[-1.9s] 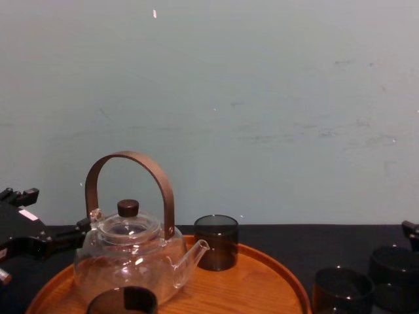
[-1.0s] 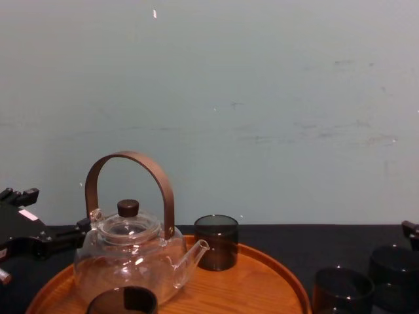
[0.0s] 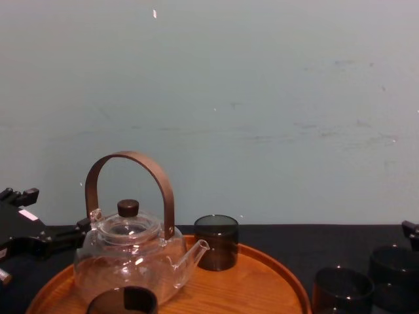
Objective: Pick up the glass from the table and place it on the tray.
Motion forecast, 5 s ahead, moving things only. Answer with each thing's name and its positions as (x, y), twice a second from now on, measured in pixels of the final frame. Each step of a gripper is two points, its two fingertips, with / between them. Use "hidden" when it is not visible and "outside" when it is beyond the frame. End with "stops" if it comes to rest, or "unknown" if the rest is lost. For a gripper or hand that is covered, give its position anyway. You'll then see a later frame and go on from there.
right gripper: (405, 228)/(418, 204) (399, 229)/(418, 206) (380, 250)/(418, 225) (347, 283)/(392, 254) (339, 299)/(385, 270) (336, 310)/(383, 284) (330, 313)/(377, 289) (323, 312)/(369, 288) (316, 310)/(361, 287) (307, 305)/(351, 283) (307, 304)/(349, 283)

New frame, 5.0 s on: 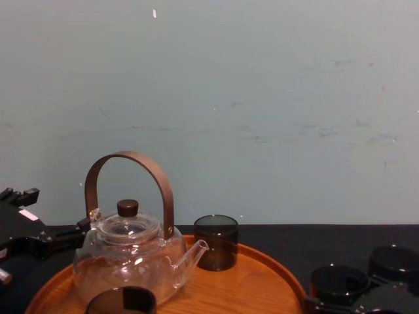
smoky glass cup: (338, 298) (338, 298) (334, 286) (330, 275) (302, 279) (269, 287) (242, 295) (226, 301) (216, 306) (211, 308) (207, 310)
right gripper: (307, 304)/(349, 283) (308, 304)/(349, 283) (303, 292)/(344, 270) (298, 281)/(338, 258) (269, 287)/(311, 261) (235, 297)/(278, 269) (207, 307)/(251, 276) (191, 312)/(235, 283) (182, 313)/(225, 289) (178, 313)/(221, 295) (173, 313)/(217, 301)

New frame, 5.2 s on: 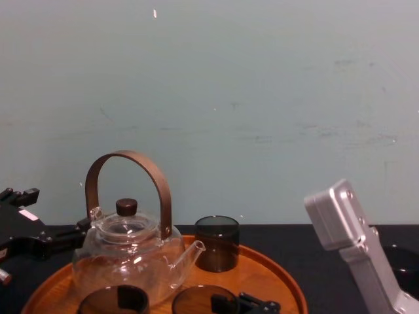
right gripper: (172, 313)/(215, 303) (172, 313)/(215, 309) (172, 313)/(215, 310) (168, 313)/(217, 311) (175, 313)/(224, 292) (203, 313)/(252, 280) (230, 312)/(278, 273) outside outside (414, 303)/(418, 278) (402, 293)/(418, 269)

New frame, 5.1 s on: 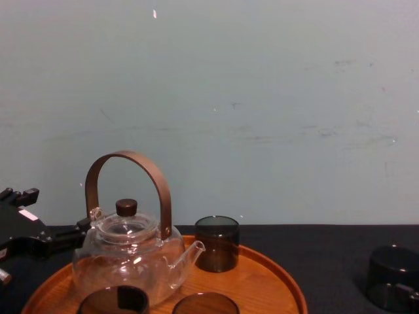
smoky glass cup: (397, 279) (397, 279) (397, 279) (396, 278) (395, 277) (394, 277) (393, 277) (393, 277) (392, 276) (381, 265) (346, 247)
right gripper: (399, 290)/(418, 266) (400, 290)/(418, 266) (404, 279)/(418, 256) (391, 268)/(418, 247) (383, 268)/(418, 248) (376, 270)/(417, 253) (373, 270)/(413, 256) (369, 270)/(409, 256) (367, 269)/(405, 255) (356, 258)/(394, 245) (321, 243)/(357, 228)

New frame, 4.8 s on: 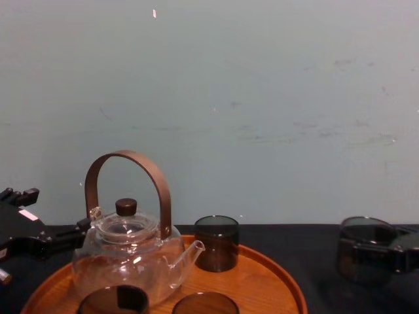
smoky glass cup: (366, 251) (316, 241) (294, 250) (272, 258) (264, 265) (261, 270) (260, 277) (260, 277) (260, 277) (258, 278) (256, 280)
right gripper: (341, 247)/(378, 232) (291, 238)/(326, 222) (269, 247)/(304, 229) (247, 257)/(281, 237) (240, 264)/(274, 244) (236, 270)/(270, 249) (236, 277)/(270, 255) (236, 276)/(270, 254) (236, 276)/(270, 254) (234, 278)/(268, 256) (232, 280)/(266, 257)

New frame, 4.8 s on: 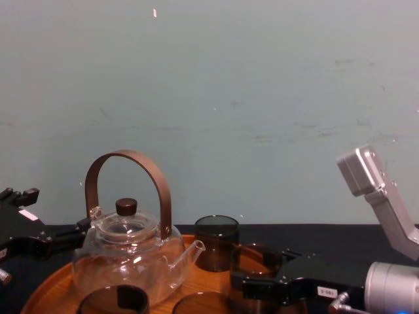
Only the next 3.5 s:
right gripper: (232, 280)/(266, 258) (232, 279)/(267, 256) (232, 278)/(269, 254) (249, 245)/(286, 221) (301, 223)/(339, 201) (346, 214)/(387, 194) (367, 220)/(411, 200) (367, 219)/(410, 199)

